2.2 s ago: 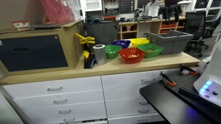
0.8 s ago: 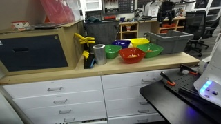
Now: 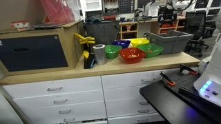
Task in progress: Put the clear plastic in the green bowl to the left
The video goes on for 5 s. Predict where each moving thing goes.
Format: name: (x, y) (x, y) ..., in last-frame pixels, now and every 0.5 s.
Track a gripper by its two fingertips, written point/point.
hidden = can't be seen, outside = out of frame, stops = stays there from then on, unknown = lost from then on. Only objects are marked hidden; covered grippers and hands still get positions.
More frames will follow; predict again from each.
crumpled clear plastic: hidden hidden hidden hidden hidden hidden hidden hidden hidden (160, 34) (158, 30)
gripper: (170, 26)/(161, 28) (170, 29)/(160, 30) (171, 33)/(161, 33) (171, 38)/(161, 38) (166, 42)/(156, 42) (165, 44)/(156, 44) (162, 46)/(158, 45) (160, 45)/(160, 45) (159, 41)/(159, 41) (159, 34)/(158, 34) (158, 28)/(158, 28)

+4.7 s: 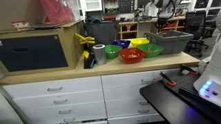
crumpled clear plastic: (160, 34) (156, 27) (150, 28) (145, 30) (141, 32) (136, 34) (131, 35) (126, 38) (123, 38) (123, 38) (119, 41)
gripper: (159, 32)/(159, 32) (156, 26)/(156, 26) (148, 25)/(148, 25) (143, 28)/(143, 28) (140, 29)/(140, 29) (137, 32)/(136, 32) (130, 33)/(130, 33) (125, 36)/(125, 36) (122, 35)/(122, 35) (122, 35)/(122, 35) (119, 39)/(119, 39)

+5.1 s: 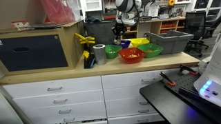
crumpled clear plastic: (117, 42) (113, 46) (112, 51) stops
gripper: (116, 39)/(116, 39) (111, 42)/(111, 42) (107, 43)/(103, 42) (108, 39)/(100, 37) (112, 34)/(103, 33) (115, 27)/(105, 26) (117, 21)/(108, 20) (120, 14)/(111, 13) (122, 7)/(113, 6) (128, 7)/(118, 6) (135, 6)/(125, 5)

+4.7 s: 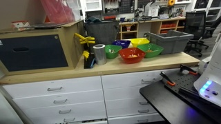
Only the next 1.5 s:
gripper: (130, 6)/(121, 6) (137, 6)/(127, 6) (143, 9)/(133, 10) (152, 2)/(142, 2)

